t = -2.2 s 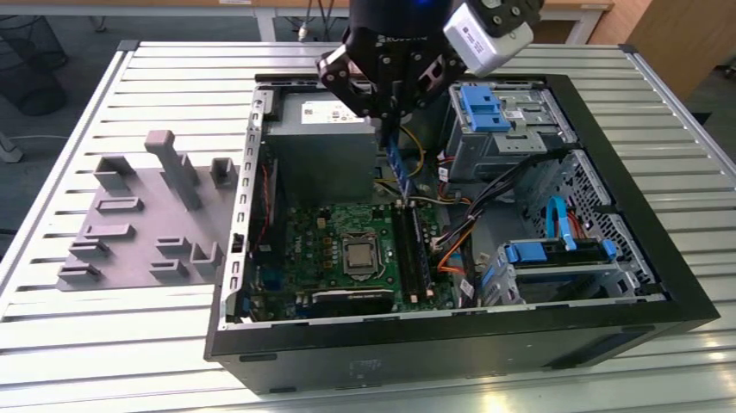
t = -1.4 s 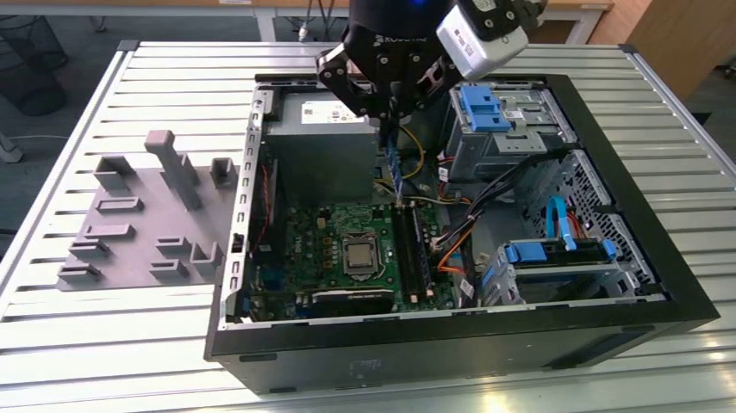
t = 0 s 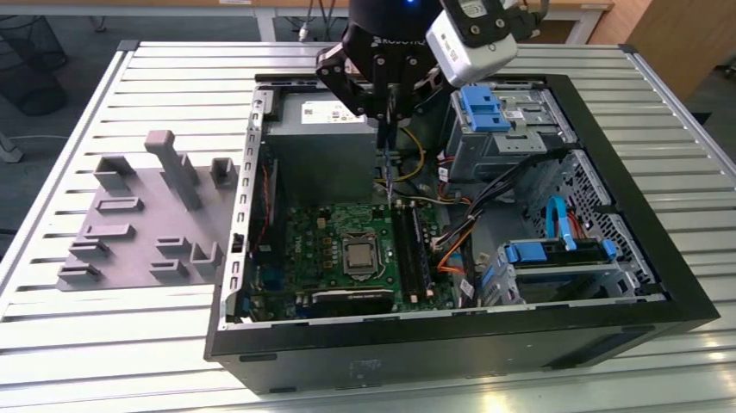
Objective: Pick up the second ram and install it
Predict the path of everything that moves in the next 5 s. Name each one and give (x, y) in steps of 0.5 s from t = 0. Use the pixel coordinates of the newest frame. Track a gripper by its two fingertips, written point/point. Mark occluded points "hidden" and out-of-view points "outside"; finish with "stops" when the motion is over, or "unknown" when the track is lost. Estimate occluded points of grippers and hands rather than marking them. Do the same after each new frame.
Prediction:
blue RAM stick: (388, 151) (389, 152) (391, 153) (392, 155) (392, 158) (392, 161) (392, 164) (393, 166) (393, 168) stops
gripper: (386, 151)/(382, 151) (387, 152)/(384, 152) (390, 153)/(386, 153) (390, 156)/(387, 156) (391, 159)/(387, 159) (391, 163)/(387, 163) (392, 165)/(388, 165) (392, 167)/(388, 167) (392, 169)/(388, 169) stops

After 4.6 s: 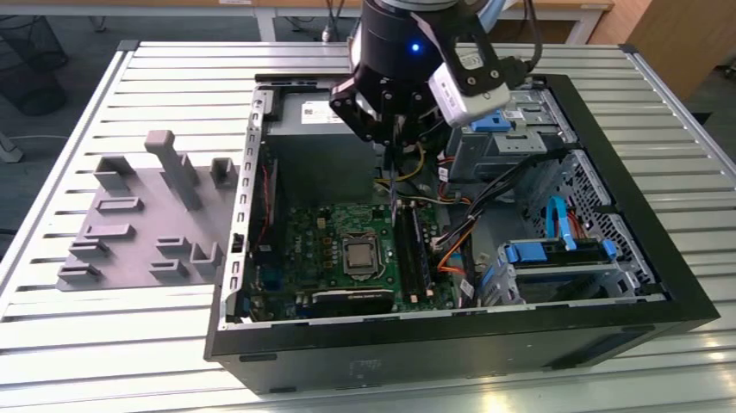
blue RAM stick: (393, 171) (393, 173) (393, 176) (392, 177) (393, 180) (394, 181) (394, 181) (396, 183) (398, 185) (400, 188) (403, 193)
gripper: (392, 172)/(388, 172) (392, 174)/(388, 174) (392, 177)/(388, 176) (391, 179)/(388, 179) (392, 181)/(389, 181) (392, 181)/(389, 181) (392, 182)/(389, 181) (392, 182)/(389, 182) (394, 183)/(391, 183) (395, 186)/(392, 186) (401, 190)/(397, 190)

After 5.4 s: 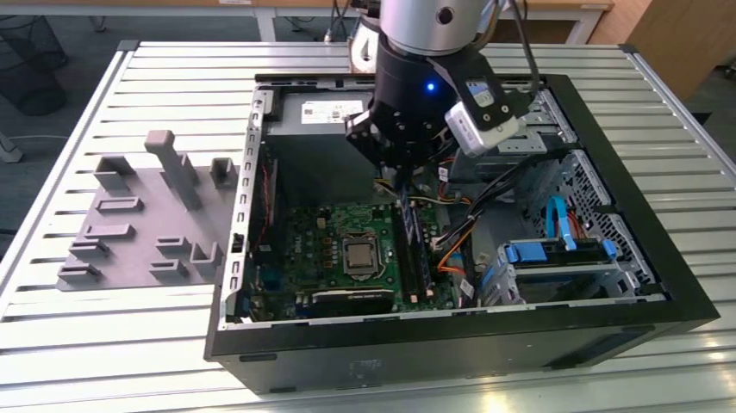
blue RAM stick: (405, 196) (406, 200) (407, 204) (409, 209) (411, 214) (411, 216) (411, 218) (411, 220) (412, 222) (412, 225) (412, 228)
gripper: (401, 192)/(398, 192) (401, 195)/(398, 195) (403, 200)/(400, 200) (407, 204)/(404, 204) (408, 207)/(405, 208) (408, 209)/(405, 209) (408, 209)/(405, 209) (408, 212)/(406, 212) (409, 215)/(406, 215) (408, 219)/(405, 219) (408, 222)/(405, 222)

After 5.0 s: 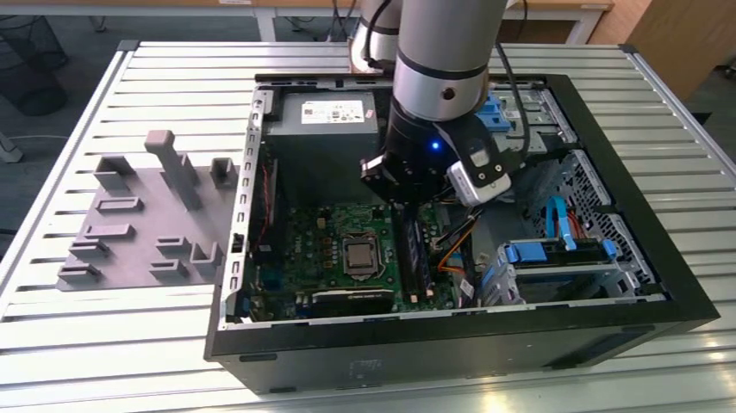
blue RAM stick: (412, 228) (411, 231) (411, 233) (411, 235) (411, 236) (411, 236) (411, 237) (411, 237) (411, 240) stops
gripper: (408, 222)/(405, 222) (407, 225)/(404, 225) (406, 227)/(404, 227) (407, 228)/(404, 228) (407, 230)/(404, 230) (407, 230)/(404, 230) (407, 230)/(404, 230) (407, 231)/(404, 231) (407, 235)/(404, 235) stops

